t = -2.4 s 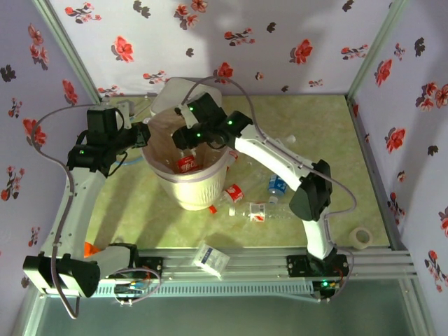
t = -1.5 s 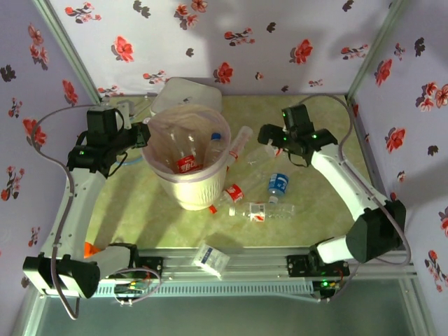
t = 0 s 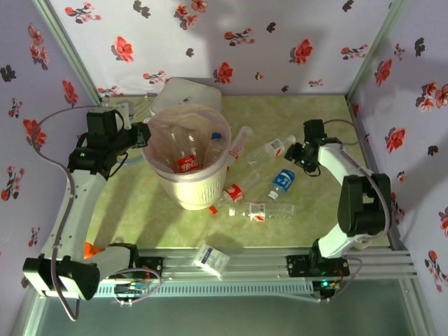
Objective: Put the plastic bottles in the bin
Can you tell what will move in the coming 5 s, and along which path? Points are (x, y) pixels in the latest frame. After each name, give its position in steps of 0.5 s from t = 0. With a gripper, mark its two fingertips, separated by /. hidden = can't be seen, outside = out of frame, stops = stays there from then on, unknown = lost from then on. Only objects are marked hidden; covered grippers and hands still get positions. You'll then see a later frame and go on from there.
blue-label bottle: (286, 175) (281, 146) (249, 112) (206, 115) (190, 146) (191, 148) (193, 150) (195, 151) (196, 152) (199, 152) (201, 150)
robot's right gripper: (290, 158)/(301, 165) (295, 129)/(307, 134) (259, 83)/(270, 81) (192, 101)/(202, 96) (178, 134)/(187, 128) (177, 144)/(191, 134) (182, 118)/(198, 108) (177, 129)/(196, 116) (183, 128)/(193, 121) (195, 114)/(198, 112) (191, 122)/(200, 116)

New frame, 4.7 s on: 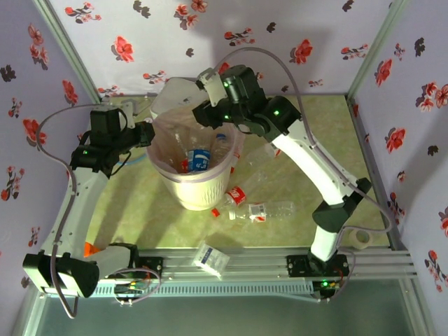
clear bottle with white cap: (270, 150) (270, 150) (270, 150) (270, 150) (270, 150) (270, 150) (269, 150) (269, 150) (272, 146) (276, 142) (275, 119)
robot's right gripper: (195, 111)/(202, 107) (191, 139)/(198, 135) (210, 116)/(230, 109) (284, 113)/(304, 128) (284, 127)/(298, 146) (279, 133)/(288, 148) (292, 123)/(297, 130) (285, 124)/(301, 141) (275, 136)/(289, 151) (286, 134)/(294, 142) (290, 92)/(301, 99)

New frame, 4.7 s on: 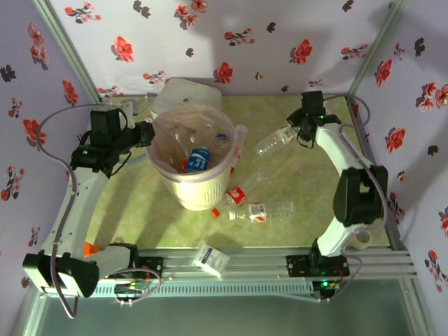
clear bottle with white cap: (278, 139) (268, 111) (222, 119) (200, 123) (190, 135) (183, 144) (181, 147) stops
robot's right gripper: (293, 121)/(301, 130) (276, 78)/(290, 82) (213, 85)/(227, 82) (187, 100)/(199, 96) (174, 112)/(184, 109) (174, 116)/(192, 118) (189, 110)/(208, 109) (172, 143)/(181, 141) (176, 132)/(195, 128) (236, 94)/(260, 100) (236, 122)/(256, 130)

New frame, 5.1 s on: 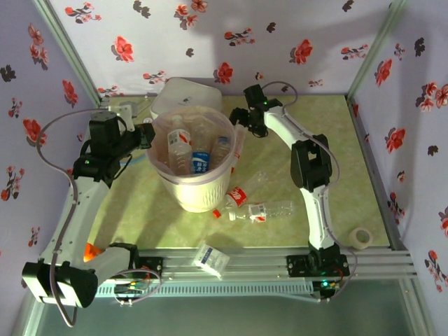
white bin with liner: (191, 159) (191, 159) (191, 159) (193, 158) (196, 157) (199, 156) (200, 156) (201, 155) stops
blue-label bottle: (202, 150) (202, 150) (202, 150) (203, 150) (206, 149) (209, 149) (212, 150) (214, 151) stops
clear bottle with white cap: (179, 146) (179, 146) (179, 146) (181, 145) (183, 144) (186, 143) (189, 143) (191, 143) (193, 144) stops
slim bottle with red cap: (237, 148) (237, 148) (247, 135) (250, 116) (221, 113) (199, 112) (202, 120) (205, 126) (206, 126) (207, 127) (217, 133)
clear bottle with blue cap: (219, 154) (219, 154) (219, 154) (221, 153) (224, 152) (226, 152) (228, 152) stops
robot's left gripper: (152, 127)/(153, 126) (152, 126)/(153, 126) (152, 126)/(153, 126) (153, 124)/(154, 124) (157, 122)/(158, 122) (161, 122)/(162, 122) (162, 122)/(163, 121) (165, 121)/(166, 121) stops
robot's right gripper: (234, 123)/(254, 131) (233, 129)/(248, 136) (245, 124)/(254, 129) (275, 79)/(285, 84) (237, 57)/(247, 56) (186, 93)/(195, 88) (199, 100)/(208, 95) (194, 116)/(203, 111) (193, 112)/(215, 101) (186, 85)/(201, 79) (198, 115)/(210, 110)

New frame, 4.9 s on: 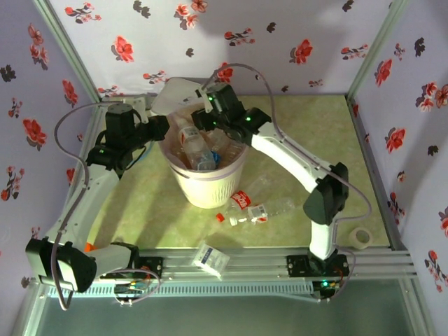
white bin with liner: (204, 154) (204, 154) (204, 152) (200, 146) (199, 144) (199, 144) (199, 144) (203, 144) stops
blue-label bottle: (216, 151) (216, 151) (218, 148) (213, 142) (211, 140) (212, 140) (212, 140) (215, 139) (217, 139) stops
clear bottle with white cap: (195, 144) (195, 144) (196, 141) (194, 137) (193, 136) (193, 136) (193, 136) (197, 136) (198, 135) (197, 135) (180, 134)
slim bottle with red cap: (217, 134) (219, 129) (220, 127) (211, 119) (208, 118) (208, 118) (208, 118) (213, 117) (216, 117) (216, 118) hidden
clear bottle with white cap: (262, 212) (262, 212) (262, 212) (262, 212) (262, 209) (262, 206) (270, 188) (275, 137) (235, 97) (225, 105) (205, 126)
clear bottle with blue cap: (232, 152) (232, 152) (232, 147) (227, 137) (225, 135) (225, 135) (226, 135) (230, 137) stops
robot's left gripper: (167, 120)/(168, 119) (167, 120)/(168, 119) (164, 119)/(165, 118) (156, 119)/(157, 118) (155, 119)/(156, 118) (155, 118)/(156, 118) (157, 118)/(158, 118) (162, 115)/(163, 115) stops
robot's right gripper: (196, 116)/(206, 112) (211, 91)/(239, 86) (283, 146)/(302, 163) (286, 190)/(301, 211) (280, 196)/(290, 215) (277, 195)/(287, 211) (286, 172)/(295, 185) (295, 104)/(310, 108) (235, 73)/(251, 68) (222, 84)/(235, 81) (202, 106)/(214, 105)

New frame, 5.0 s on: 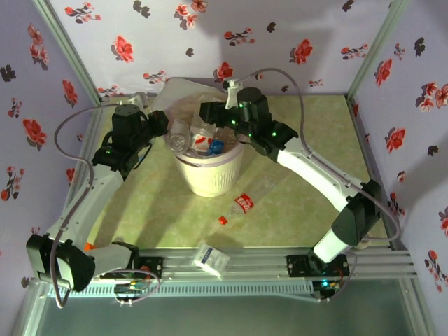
blue-label bottle: (217, 143) (223, 139) (223, 139) (223, 140) (224, 140) (225, 141) (225, 141) (226, 141) (228, 140) stops
clear bottle with white cap: (180, 134) (186, 134) (185, 134) (183, 133) (182, 132) (182, 130) (182, 129) (188, 129) (199, 127) (203, 127) (203, 127)
clear bottle with white cap: (205, 126) (211, 129) (210, 131) (205, 137) (205, 138) (205, 138) (205, 138) (206, 139) stops
robot's right gripper: (202, 106)/(214, 105) (205, 118)/(215, 111) (210, 103)/(234, 91) (199, 119)/(208, 115) (202, 110)/(218, 104) (206, 120)/(218, 115) (201, 107)/(220, 98) (182, 137)/(204, 116) (187, 122)/(211, 106) (251, 104)/(280, 104) (270, 158)/(287, 174)

